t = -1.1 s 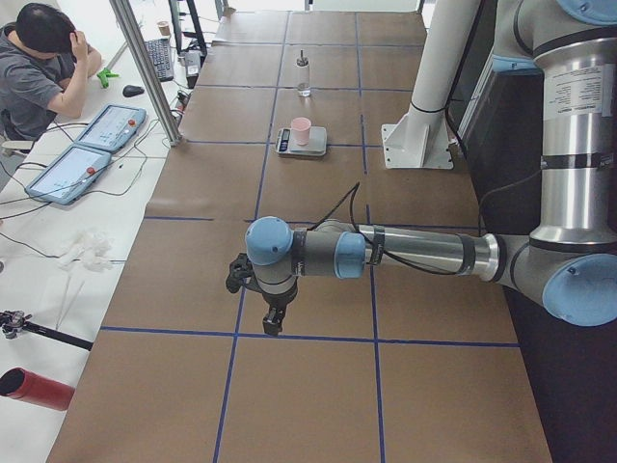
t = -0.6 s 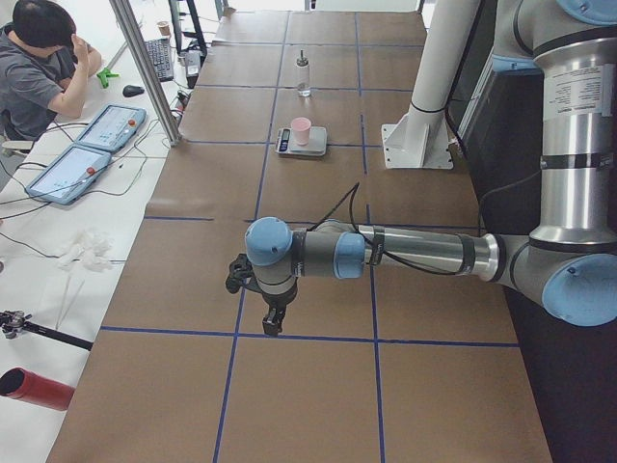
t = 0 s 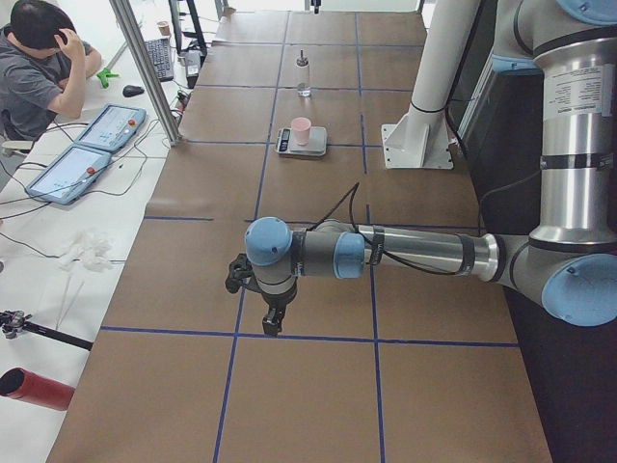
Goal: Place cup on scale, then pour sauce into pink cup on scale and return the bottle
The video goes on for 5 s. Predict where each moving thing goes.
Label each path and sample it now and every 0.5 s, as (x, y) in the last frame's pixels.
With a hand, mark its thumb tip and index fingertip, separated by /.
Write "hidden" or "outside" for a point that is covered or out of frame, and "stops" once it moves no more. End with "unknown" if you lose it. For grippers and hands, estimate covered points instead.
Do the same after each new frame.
human hand on the left: (56, 37)/(61, 29) (59, 38)/(63, 31) (62, 39)/(65, 32) (64, 40)/(66, 34) (51, 40)/(54, 32) (37, 39)/(42, 29) (25, 42)/(28, 32) (13, 50)/(14, 41) (10, 54)/(9, 46) (30, 47)/(31, 39) (49, 41)/(53, 33)

